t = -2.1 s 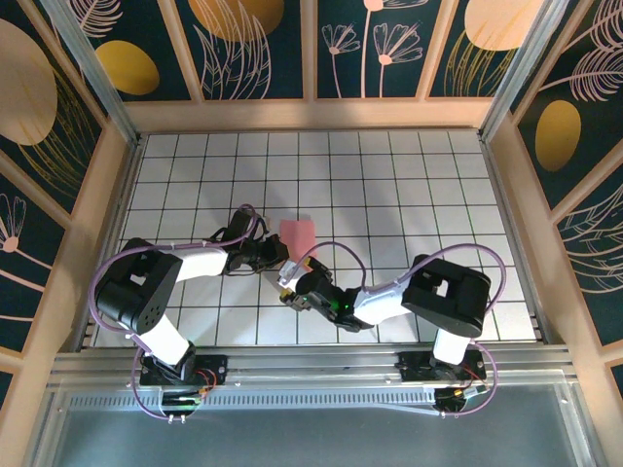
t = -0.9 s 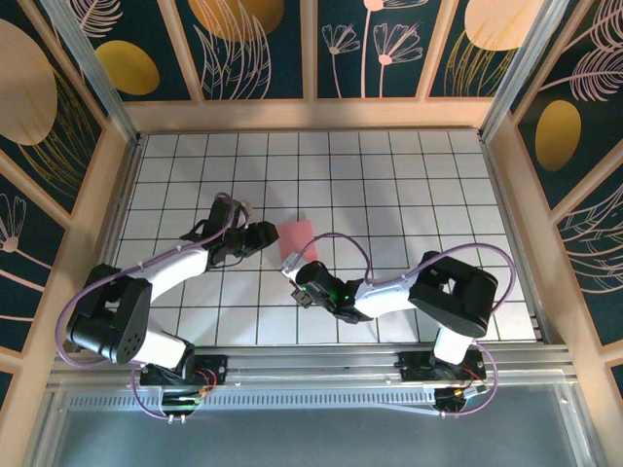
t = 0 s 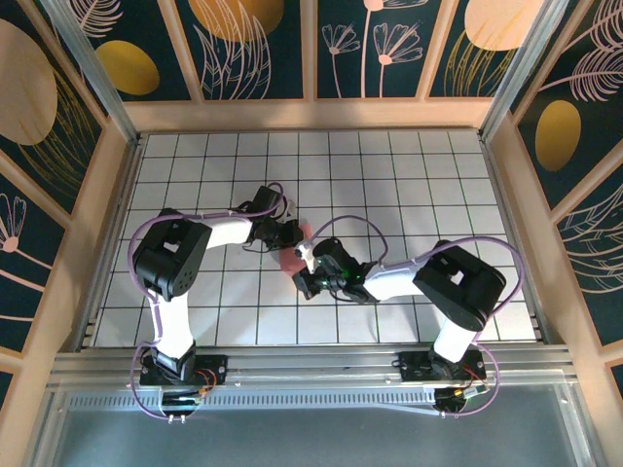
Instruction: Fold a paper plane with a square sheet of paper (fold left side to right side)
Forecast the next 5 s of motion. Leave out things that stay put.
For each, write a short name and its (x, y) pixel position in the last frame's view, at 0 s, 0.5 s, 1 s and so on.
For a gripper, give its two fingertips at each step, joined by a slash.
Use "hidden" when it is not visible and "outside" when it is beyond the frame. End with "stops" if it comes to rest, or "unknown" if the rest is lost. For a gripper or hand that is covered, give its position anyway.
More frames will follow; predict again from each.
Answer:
robot's left gripper: (301, 242)/(302, 242) (302, 242)/(302, 242) (302, 242)/(302, 242) (302, 242)/(302, 242) (302, 242)/(303, 242) (302, 242)/(303, 241) (302, 242)/(303, 241) (302, 241)/(304, 241) (286, 217)/(289, 217) (295, 252)/(296, 252) (298, 256)/(299, 256)
robot's right gripper: (294, 278)/(295, 278) (303, 271)/(303, 271) (308, 265)/(308, 265) stops

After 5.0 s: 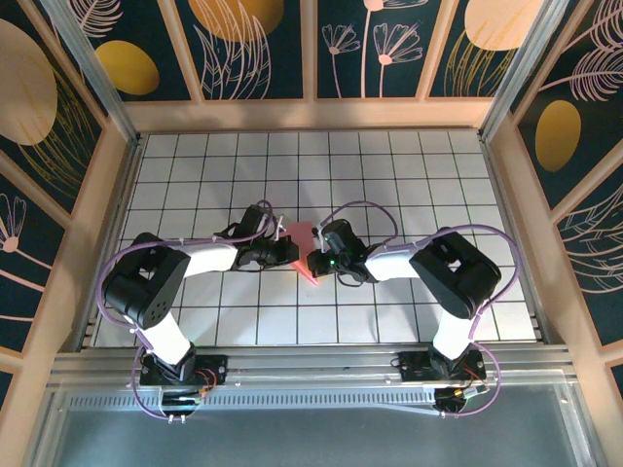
robot's right gripper: (310, 262)/(310, 262) (309, 262)/(310, 262) (309, 262)/(310, 261) (309, 251)/(319, 251) (306, 273)/(307, 273) (308, 279)/(309, 279) stops

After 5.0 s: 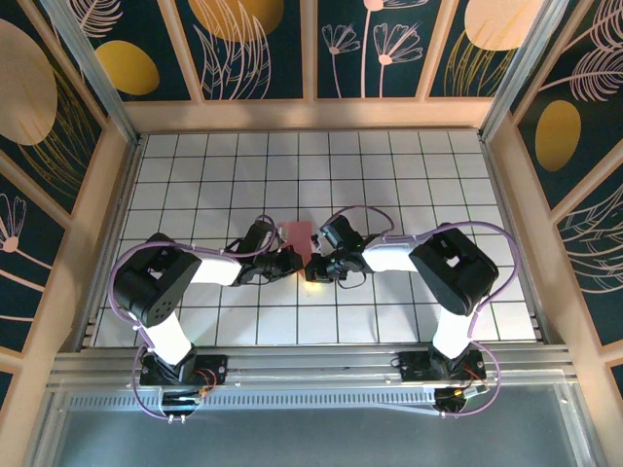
robot's left gripper: (302, 265)/(302, 265) (290, 255)/(291, 255) (273, 244)/(273, 244) (290, 247)/(291, 247) (295, 259)/(295, 259) (295, 259)/(295, 259) (295, 259)/(295, 259) (295, 259)/(295, 259) (290, 252)/(295, 249) (266, 244)/(276, 238) (268, 242)/(277, 234)
robot's right gripper: (307, 280)/(308, 280) (307, 280)/(307, 280) (307, 280)/(307, 280) (307, 280)/(307, 280) (307, 280)/(307, 280) (307, 281)/(307, 281) (310, 284)/(310, 284) (317, 282)/(325, 283) (315, 257)/(328, 258) (308, 255)/(315, 255) (312, 250)/(312, 250)

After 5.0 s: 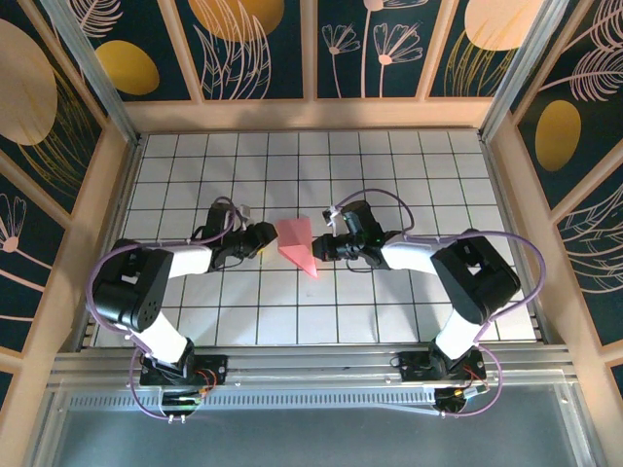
pink sheet of paper: (297, 243) (298, 243) (300, 245) (301, 252) (301, 252) (301, 253) (301, 253) (301, 253) (302, 254) (304, 256) (307, 259)
robot's left gripper: (268, 242)/(277, 235) (276, 237)/(284, 230) (282, 231)/(282, 231) (285, 231)/(285, 231) (286, 233)/(286, 233) (285, 233)/(285, 233) (285, 233)/(285, 233) (285, 235)/(287, 233) (253, 225)/(260, 218) (258, 247)/(265, 241) (283, 255)/(291, 250)
robot's right gripper: (311, 250)/(312, 250) (313, 250)/(313, 250) (316, 249)/(321, 249) (304, 252)/(321, 246) (305, 272)/(319, 265) (305, 272)/(319, 265) (307, 272)/(318, 266) (313, 270)/(313, 270) (315, 272)/(316, 272) (318, 274)/(319, 274) (320, 276)/(320, 276)

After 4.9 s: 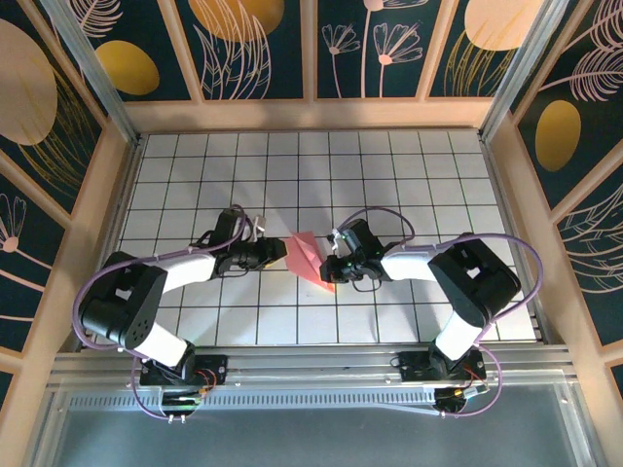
robot's left gripper: (280, 257)/(287, 252) (295, 253)/(304, 249) stops
robot's right gripper: (321, 276)/(321, 276) (319, 277)/(319, 277) (319, 277)/(319, 277) (318, 277)/(319, 277) (312, 275)/(318, 275) (312, 257)/(322, 258) (311, 257)/(317, 258) (312, 257)/(319, 257) (316, 259)/(316, 259) stops

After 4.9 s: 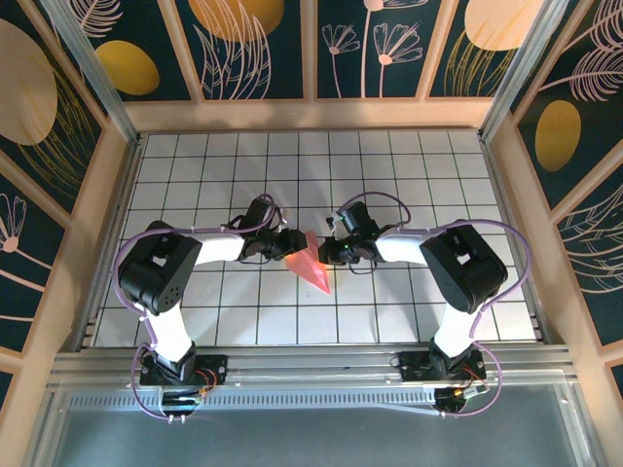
robot's left gripper: (295, 250)/(305, 246) (295, 250)/(305, 246) (294, 248)/(305, 244) (297, 226)/(303, 224) (308, 247)/(308, 247) stops
robot's right gripper: (319, 258)/(320, 258) (320, 259)/(320, 259) (319, 259)/(320, 259) (320, 259)/(320, 259) (319, 259)/(320, 259) (320, 259)/(320, 259) (319, 254)/(324, 255) (319, 269)/(319, 269) (317, 280)/(318, 280) (318, 284)/(318, 284) (318, 286)/(318, 286)

